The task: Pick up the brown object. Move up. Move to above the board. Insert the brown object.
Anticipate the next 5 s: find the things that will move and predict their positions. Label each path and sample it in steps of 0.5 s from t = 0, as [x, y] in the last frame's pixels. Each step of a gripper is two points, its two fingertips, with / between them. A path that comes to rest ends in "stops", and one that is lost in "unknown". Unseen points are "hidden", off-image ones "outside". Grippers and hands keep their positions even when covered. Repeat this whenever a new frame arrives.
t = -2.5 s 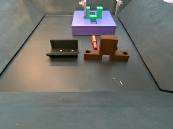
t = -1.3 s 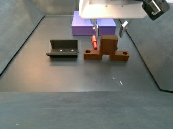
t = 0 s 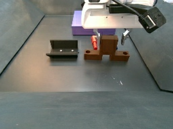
brown T-shaped block: [107, 50] [109, 50] [111, 50] [112, 50] [113, 44] [115, 29] [119, 8] hidden hidden hidden hidden
gripper: [99, 44]/[121, 44] [100, 45]/[121, 45] [107, 45]/[117, 45] [107, 44]/[117, 44] [106, 43]/[116, 43] [107, 32]/[118, 32] outside outside outside outside outside

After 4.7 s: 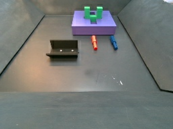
brown T-shaped block: hidden hidden hidden hidden hidden [94, 1] [95, 3] [95, 6] [94, 8] [93, 10] [93, 12]
gripper: outside outside outside outside outside outside outside outside [92, 1]/[92, 3] [92, 2]/[92, 4] [92, 3]/[92, 5]

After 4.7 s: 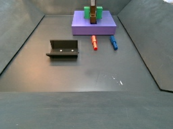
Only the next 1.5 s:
gripper: [92, 2]/[92, 4] [92, 4]/[92, 6] [93, 4]/[93, 6] [93, 6]/[93, 8]

